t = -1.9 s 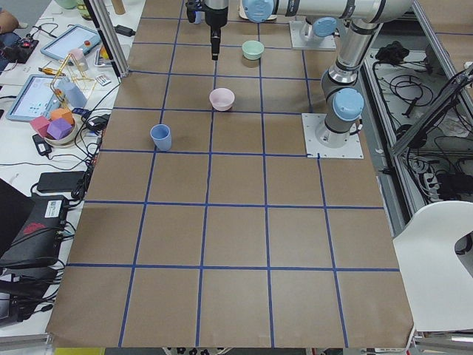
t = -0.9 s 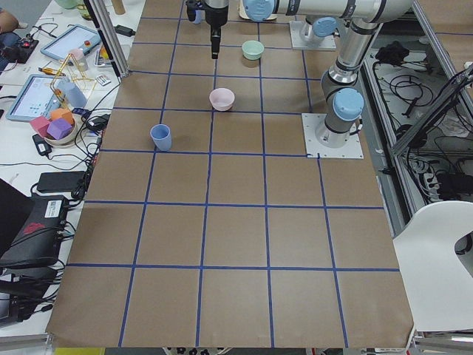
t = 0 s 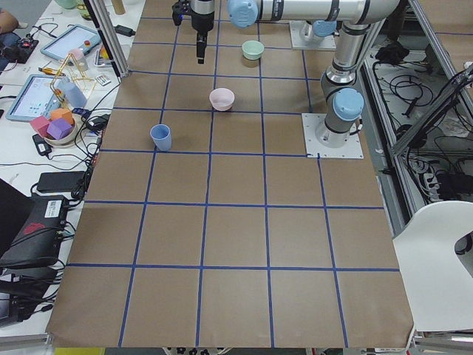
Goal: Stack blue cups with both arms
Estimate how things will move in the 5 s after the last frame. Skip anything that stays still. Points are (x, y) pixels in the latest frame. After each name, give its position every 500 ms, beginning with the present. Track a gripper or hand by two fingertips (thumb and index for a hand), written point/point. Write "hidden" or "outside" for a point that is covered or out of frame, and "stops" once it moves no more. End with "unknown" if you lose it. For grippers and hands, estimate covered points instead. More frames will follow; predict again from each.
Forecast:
blue cup: (161, 138) (162, 138) (162, 138) (163, 136) (165, 123) (170, 100) (176, 72) (175, 64) (169, 65) stops
passer-by's hand: outside outside outside (361, 24)/(357, 28) (434, 73)/(427, 78) outside outside outside outside outside outside
robot's left gripper: (201, 65)/(202, 50) (169, 108)/(175, 93) (164, 130)/(170, 115) (167, 130)/(169, 125) (167, 123)/(168, 123) (176, 83)/(176, 82) (182, 59)/(182, 59) (172, 52)/(172, 52) (170, 58)/(170, 56) (169, 56)/(169, 46) (181, 34)/(182, 20)
robot's right gripper: outside outside outside outside outside outside outside outside outside (190, 0)/outside (192, 5)/outside

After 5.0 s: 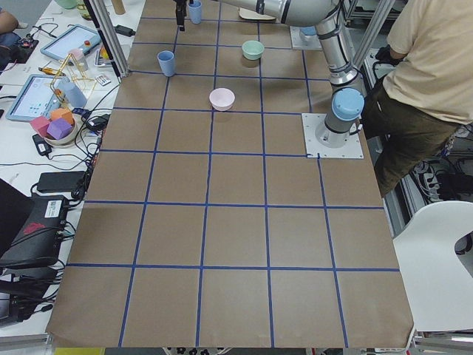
blue cup: (195, 12) (195, 12) (194, 10) (193, 8) (186, 11) (178, 14) (171, 20) (166, 34) (164, 39) (161, 42) (162, 44)
robot's left gripper: (183, 31)/(185, 17) (214, 31)/(215, 19) (225, 43)/(225, 31) (221, 52)/(223, 38) (219, 55)/(220, 40) stops
robot's right gripper: (192, 5)/outside (195, 9)/(195, 2) (195, 10)/(195, 6) (194, 5)/(194, 4) outside (182, 2)/(182, 2) (173, 16)/(173, 16) (170, 31)/(170, 30) (165, 36)/(165, 36) stops

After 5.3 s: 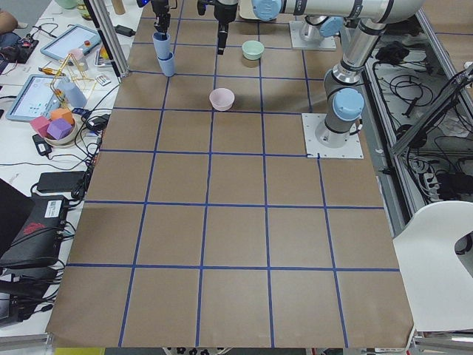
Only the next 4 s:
blue cup: (162, 46) (164, 51) (166, 55) stops
robot's right gripper: (166, 41)/(166, 41) (166, 45)/(169, 42) (164, 40)/(168, 34) (176, 11)/outside (205, 5)/outside (213, 3)/outside outside stops

